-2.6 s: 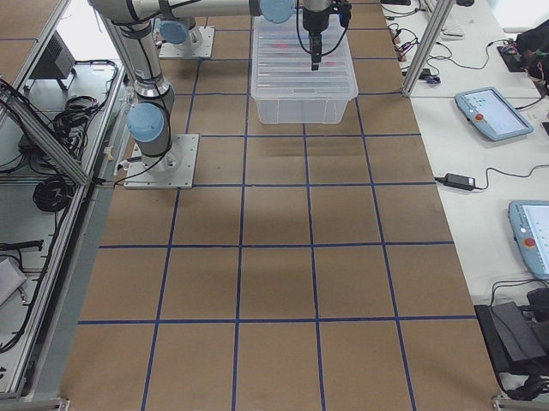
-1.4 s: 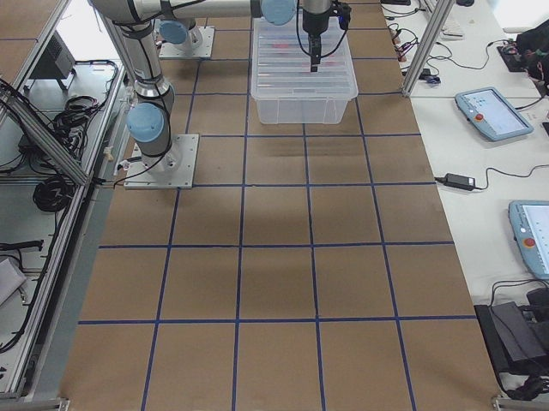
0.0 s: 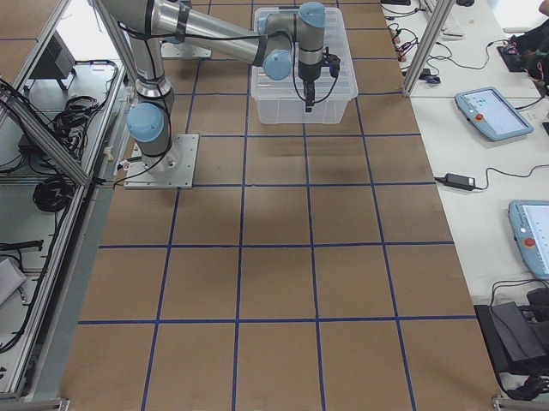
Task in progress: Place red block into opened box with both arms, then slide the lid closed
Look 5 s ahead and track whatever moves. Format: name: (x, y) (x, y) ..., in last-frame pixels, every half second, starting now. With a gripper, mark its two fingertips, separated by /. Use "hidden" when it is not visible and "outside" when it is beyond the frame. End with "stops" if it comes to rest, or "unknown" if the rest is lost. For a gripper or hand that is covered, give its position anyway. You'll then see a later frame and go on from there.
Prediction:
clear plastic box lid: (304, 51) (304, 59) (305, 65) (305, 72) (305, 78) (305, 84) stops
robot's left gripper: outside outside outside outside outside outside outside outside (292, 7)/(297, 14) (288, 16)/(292, 22) (289, 18)/(292, 21)
robot's right gripper: (307, 98)/(309, 113) (308, 107)/(310, 120) (309, 115)/(312, 128) (310, 122)/(311, 136) (309, 134)/(309, 150) (309, 136)/(307, 152) (309, 125)/(309, 141) (312, 70)/(315, 86) (304, 59)/(306, 75) stops

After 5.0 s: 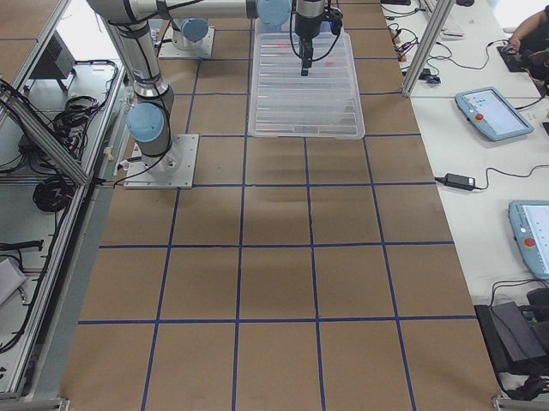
robot's left gripper: (289, 18)/(292, 21) outside outside (303, 11)/(305, 15) (303, 26)/(304, 30) (301, 38)/(302, 42) (305, 32)/(306, 41) (308, 4)/(311, 15) outside outside outside
robot's right gripper: (303, 58)/(305, 75) (303, 59)/(304, 75) (303, 59)/(305, 75) (303, 59)/(305, 76) (303, 60)/(305, 76) (303, 60)/(304, 76) (303, 60)/(305, 77) (308, 73)/(309, 91) (303, 114)/(306, 135) (292, 141)/(294, 162) (291, 144)/(292, 165)

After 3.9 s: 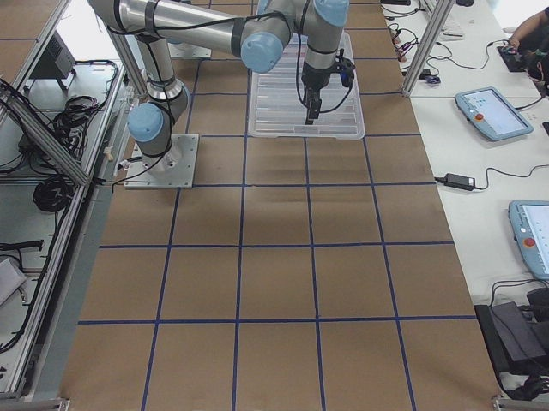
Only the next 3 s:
clear plastic box lid: (305, 84) (305, 84) (305, 84) (306, 81) (306, 73) (305, 63) (305, 54)
robot's right gripper: (307, 102)/(309, 122) (294, 135)/(296, 157) (291, 145)/(292, 166) (292, 141)/(293, 162) (296, 127)/(298, 147) (297, 112)/(301, 130) (298, 102)/(302, 119)

